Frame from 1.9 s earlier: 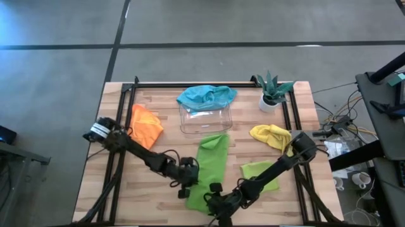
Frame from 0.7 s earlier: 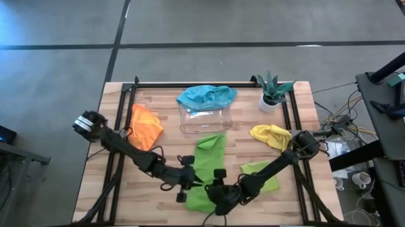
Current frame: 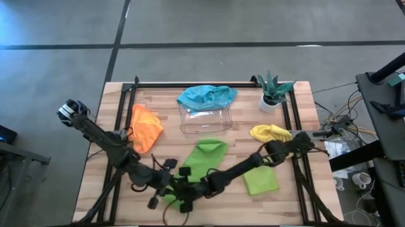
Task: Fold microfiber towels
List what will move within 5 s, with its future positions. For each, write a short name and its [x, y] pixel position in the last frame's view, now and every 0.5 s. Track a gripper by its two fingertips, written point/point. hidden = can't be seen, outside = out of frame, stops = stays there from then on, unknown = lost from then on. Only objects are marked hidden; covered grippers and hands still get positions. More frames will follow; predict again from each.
green microfiber towel: [197, 172] [198, 174] [195, 175] [180, 177] stops
robot's left gripper: [183, 192]/[182, 194] [177, 206]/[177, 208] [179, 215]/[178, 217] [157, 211]/[157, 212] [171, 180]/[172, 181] [159, 202]/[160, 204] [157, 188]/[157, 190] [172, 198]/[172, 200] [162, 213]/[162, 214] [171, 193]/[171, 195] [179, 194]/[180, 196]
robot's right gripper: [172, 193]/[172, 188] [194, 181]/[193, 175] [215, 165]/[215, 160] [209, 187]/[209, 181] [211, 184]/[210, 179] [212, 183]/[212, 177] [212, 182]/[211, 177] [211, 181]/[210, 176] [211, 180]/[210, 174] [217, 165]/[217, 157] [201, 166]/[201, 166]

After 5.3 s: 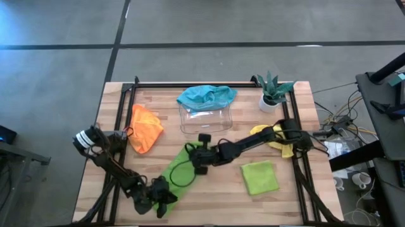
green microfiber towel: [177, 180] [175, 181] [174, 181] [174, 182] [174, 182] [174, 181] [183, 176] [199, 165] [206, 161] stops
robot's left gripper: [177, 199]/[177, 200] [171, 207]/[171, 208] [168, 211]/[168, 213] [169, 211]/[169, 213] [169, 211]/[169, 213] [169, 211]/[169, 213] [175, 203]/[175, 205] [176, 200]/[176, 201] stops
robot's right gripper: [193, 151]/[193, 151] [199, 150]/[199, 150] [192, 144]/[192, 144] [201, 151]/[201, 150] [191, 150]/[197, 144] [194, 153]/[198, 148] [206, 151]/[206, 151] [227, 136]/[227, 136] [217, 150]/[217, 150] [210, 157]/[210, 157] [206, 162]/[206, 162]

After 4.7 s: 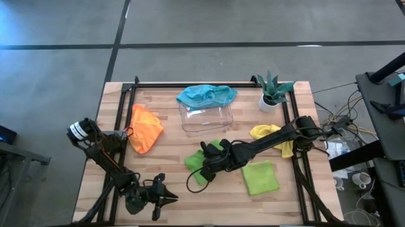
robot's left gripper: [178, 199]/[178, 200] [178, 199]/[178, 200] [178, 199]/[178, 200] [178, 199]/[178, 201] [181, 195]/[181, 196] [181, 188]/[182, 189] [183, 196]/[183, 197] [185, 199]/[185, 202] [185, 195]/[185, 203] [180, 200]/[180, 210] [180, 200]/[180, 210]
robot's right gripper: [208, 159]/[208, 159] [205, 162]/[205, 162] [202, 163]/[202, 163] [193, 168]/[197, 163] [200, 161]/[203, 155] [188, 163]/[190, 156] [192, 161]/[195, 154] [194, 163]/[201, 153] [192, 167]/[199, 157] [202, 166]/[208, 157] [209, 167]/[213, 158]

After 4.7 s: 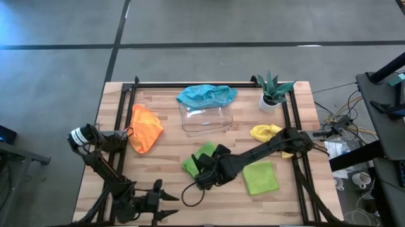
green microfiber towel: [202, 164] [202, 164] [202, 164] [202, 164] [202, 164] [203, 164] [203, 164] [204, 163] [213, 153] [221, 145] [221, 145]
robot's left gripper: [180, 200]/[179, 210] [181, 197]/[181, 207] [182, 189]/[184, 198] [183, 192]/[184, 201] [184, 185]/[184, 195] [181, 167]/[183, 176] [182, 157]/[184, 165] [183, 152]/[186, 160] [182, 150]/[185, 158] [168, 138]/[171, 145] [141, 139]/[144, 145]
robot's right gripper: [206, 168]/[211, 158] [205, 165]/[208, 158] [205, 152]/[205, 152] [199, 159]/[199, 159] [197, 162]/[197, 162] [194, 161]/[194, 161] [210, 151]/[210, 151] [211, 151]/[211, 151] [229, 139]/[229, 139] [227, 132]/[227, 132] [224, 129]/[225, 128]

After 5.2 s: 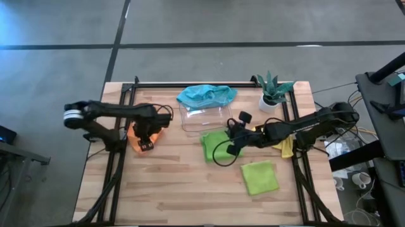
orange microfiber towel: [144, 128] [144, 129] [143, 130] [156, 144] [166, 157] [176, 171] [183, 177] [185, 174] [189, 173] [193, 173] [197, 173]
robot's left gripper: [138, 137]/[140, 144] [139, 135]/[140, 141] [135, 142]/[135, 142] [161, 160]/[161, 160] [174, 163]/[174, 163] [182, 165]/[182, 165] [181, 162]/[181, 162] [180, 160]/[180, 161] [189, 167]/[189, 174] [187, 176]/[188, 182] [189, 184]/[189, 184]
robot's right gripper: [225, 131]/[226, 128] [227, 132]/[228, 128] [228, 133]/[229, 129] [225, 134]/[227, 130] [201, 155]/[200, 149] [186, 169]/[183, 160] [183, 169]/[181, 162] [186, 161]/[186, 161] [222, 167]/[222, 167] [227, 169]/[227, 169] [224, 169]/[224, 169]

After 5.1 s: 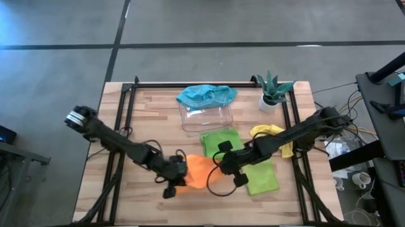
orange microfiber towel: [198, 173] [191, 160] [181, 144] [180, 163] [178, 177] [177, 182] [178, 179] stops
robot's left gripper: [186, 184]/[186, 184] [159, 152]/[159, 152] [141, 125]/[141, 125] [152, 164]/[152, 164] [153, 217]/[153, 217] [155, 187]/[155, 187] [157, 167]/[157, 167] [154, 166]/[154, 166] [151, 165]/[151, 165] [153, 162]/[153, 162] [150, 158]/[151, 163]
robot's right gripper: [221, 169]/[221, 169] [213, 141]/[213, 141] [195, 114]/[195, 114] [196, 160]/[196, 160] [204, 202]/[204, 202] [199, 187]/[199, 187] [202, 164]/[202, 164] [202, 158]/[202, 158] [199, 156]/[199, 156] [198, 157]/[198, 156] [197, 161]/[198, 155]

